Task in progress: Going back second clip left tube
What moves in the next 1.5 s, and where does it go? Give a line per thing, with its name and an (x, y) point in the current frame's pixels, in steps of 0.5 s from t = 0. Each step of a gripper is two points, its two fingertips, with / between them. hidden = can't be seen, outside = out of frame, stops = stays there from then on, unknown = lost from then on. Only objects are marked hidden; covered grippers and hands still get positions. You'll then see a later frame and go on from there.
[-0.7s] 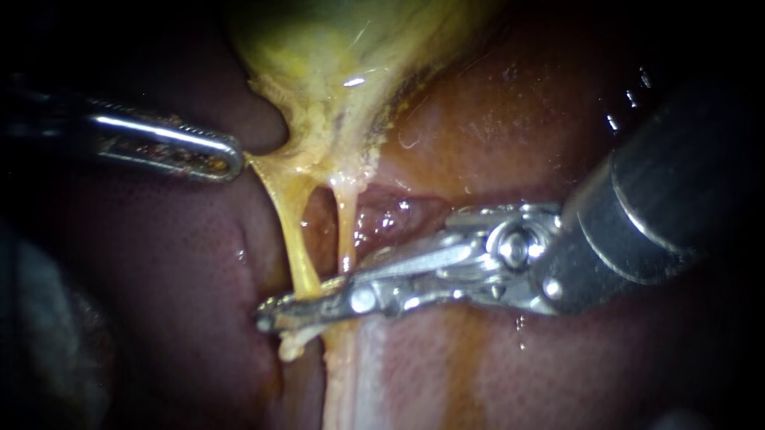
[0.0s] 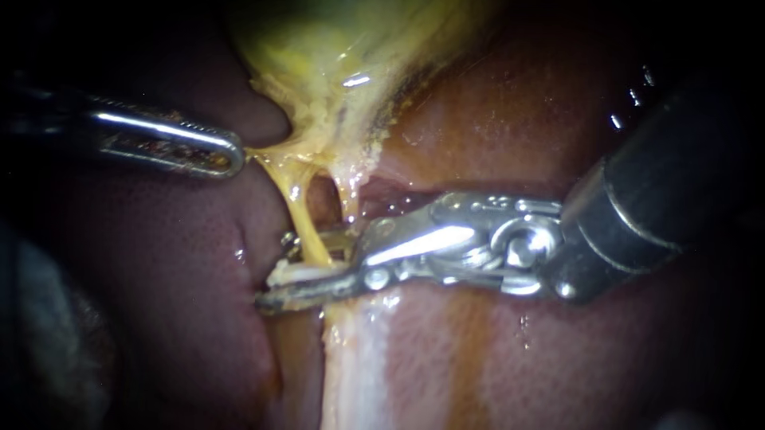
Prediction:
right gripper: (287, 240)/(261, 303) (336, 210)/(318, 290) (443, 201)/(439, 288) (469, 199)/(467, 285)

